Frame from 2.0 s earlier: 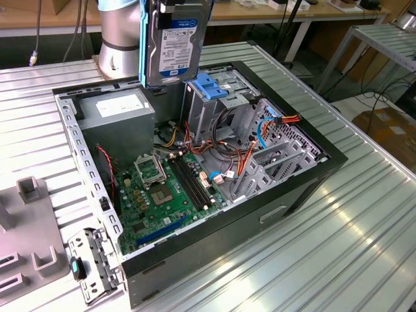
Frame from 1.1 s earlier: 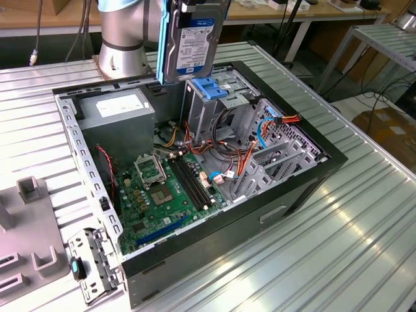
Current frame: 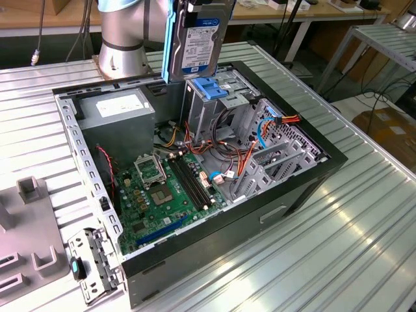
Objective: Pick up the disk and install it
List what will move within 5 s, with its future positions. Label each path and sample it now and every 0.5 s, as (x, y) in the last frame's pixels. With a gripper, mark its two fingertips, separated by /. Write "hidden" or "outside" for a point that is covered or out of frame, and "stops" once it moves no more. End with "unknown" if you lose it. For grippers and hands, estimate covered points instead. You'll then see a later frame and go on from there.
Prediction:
hard disk in blue caddy: (199, 34) (199, 34) (200, 36) (202, 38) (203, 39) (204, 41) (206, 42) (207, 43) (209, 45) (211, 47) (212, 48)
gripper: (181, 18)/(189, 27) (181, 18)/(189, 27) (182, 19)/(191, 28) (184, 21)/(192, 29) (185, 22)/(194, 31) (186, 23)/(195, 32) (187, 24)/(196, 33) (189, 26)/(198, 35) (190, 27)/(199, 37) (192, 29)/(201, 38) (194, 31)/(203, 40)

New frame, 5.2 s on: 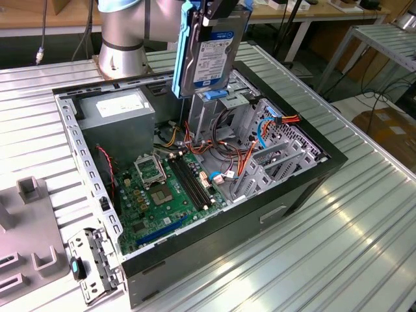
hard disk in blue caddy: (213, 49) (214, 50) (215, 52) (217, 53) (219, 55) (220, 57) (222, 59) (224, 60) (226, 62) (228, 64) (231, 67)
gripper: (194, 31)/(204, 41) (196, 33)/(205, 42) (198, 34)/(207, 44) (200, 37)/(209, 46) (201, 38)/(211, 48) (202, 39)/(212, 49) (204, 41)/(214, 51) (206, 43)/(216, 53) (208, 44)/(218, 55) (211, 47)/(221, 58) (214, 50)/(224, 61)

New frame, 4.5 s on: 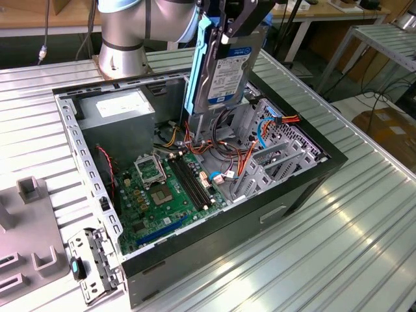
hard disk in blue caddy: (228, 64) (231, 67) (234, 70) (236, 72) (239, 75) (241, 78) (245, 81) (248, 84) (249, 84) (255, 88) (262, 93)
gripper: (211, 47)/(221, 58) (214, 50)/(224, 61) (216, 53)/(227, 64) (219, 55)/(229, 66) (221, 57)/(232, 68) (224, 60)/(235, 72) (227, 64)/(239, 76) (230, 67)/(242, 79) (230, 67)/(242, 79) (233, 67)/(245, 79) (240, 74)/(252, 87)

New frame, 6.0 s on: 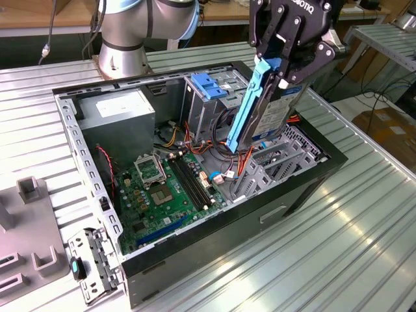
hard disk in blue caddy: (275, 103) (281, 106) (287, 109) (293, 111) (298, 114) (296, 116) (295, 118) stops
gripper: (260, 85)/(273, 98) (273, 94)/(286, 106) (284, 94)/(296, 106) (290, 95)/(302, 106) (288, 99)/(300, 111) (287, 101)/(299, 113) (287, 103)/(298, 115) (286, 104)/(298, 116) stops

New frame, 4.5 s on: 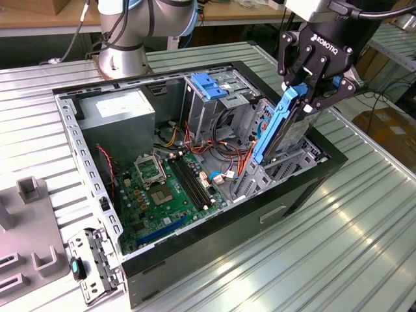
hard disk in blue caddy: (294, 120) (295, 121) (296, 120) (297, 120) (298, 120) (298, 120) (298, 120) (298, 120) (300, 117) (303, 114) (302, 113)
gripper: (286, 107)/(297, 118) (286, 107)/(297, 118) (287, 105)/(299, 116) (290, 103)/(301, 115) (295, 101)/(307, 112) (296, 101)/(307, 112) (296, 101)/(307, 112) (296, 101)/(307, 112) (297, 98)/(309, 109) (300, 95)/(312, 106) (301, 94)/(313, 105)

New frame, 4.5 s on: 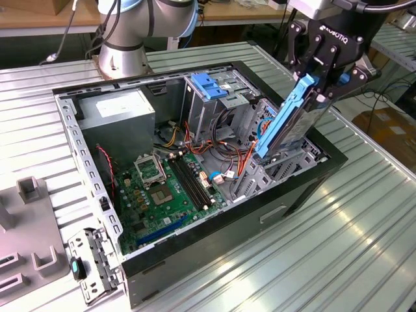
hard disk in blue caddy: (303, 114) (302, 113) (302, 113) (301, 113) (300, 113) (300, 114) (299, 114) (298, 115) (298, 117) stops
gripper: (300, 95)/(312, 106) (301, 94)/(313, 105) (299, 94)/(311, 105) (298, 94)/(310, 105) (299, 93)/(312, 104) (297, 94)/(309, 105) (294, 96)/(307, 107) (295, 97)/(307, 108) (295, 99)/(307, 111) (293, 101)/(305, 112) (292, 101)/(304, 112)

